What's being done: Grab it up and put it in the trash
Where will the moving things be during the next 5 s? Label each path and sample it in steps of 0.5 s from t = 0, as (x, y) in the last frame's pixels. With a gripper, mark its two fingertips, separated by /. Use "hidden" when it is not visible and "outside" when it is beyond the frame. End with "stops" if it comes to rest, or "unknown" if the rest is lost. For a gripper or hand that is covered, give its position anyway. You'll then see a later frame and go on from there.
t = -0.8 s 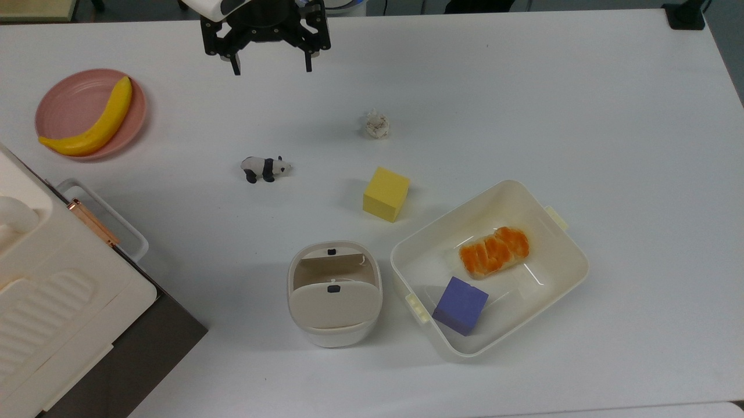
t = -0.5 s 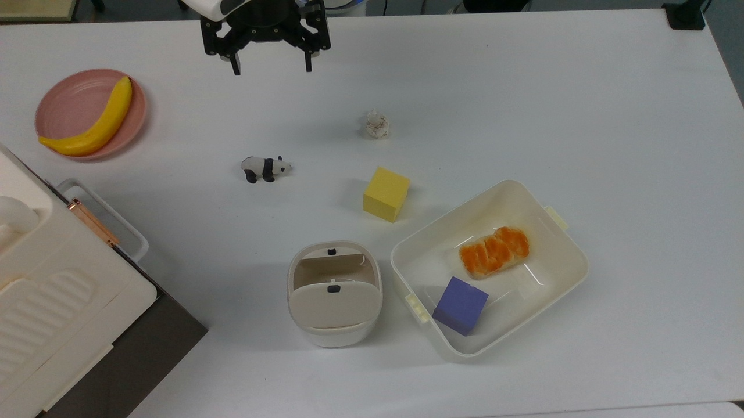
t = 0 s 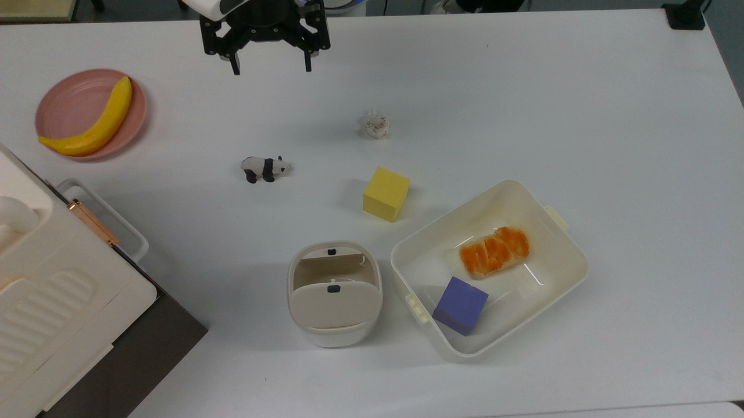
crumpled white paper ball: (375, 124) (375, 124) (375, 124) (375, 124) hidden hidden (354, 157) (321, 212) hidden hidden hidden
black two-finger gripper: (237, 74)/(309, 71) (271, 86)/(334, 79) (311, 104)/(365, 97) (347, 122)/(391, 116) (366, 130)/(390, 126) (366, 138)/(379, 136) (358, 151)/(364, 150) (325, 205)/(336, 205) (310, 245)/(350, 243) (294, 237)/(359, 233) (284, 164)/(352, 162)

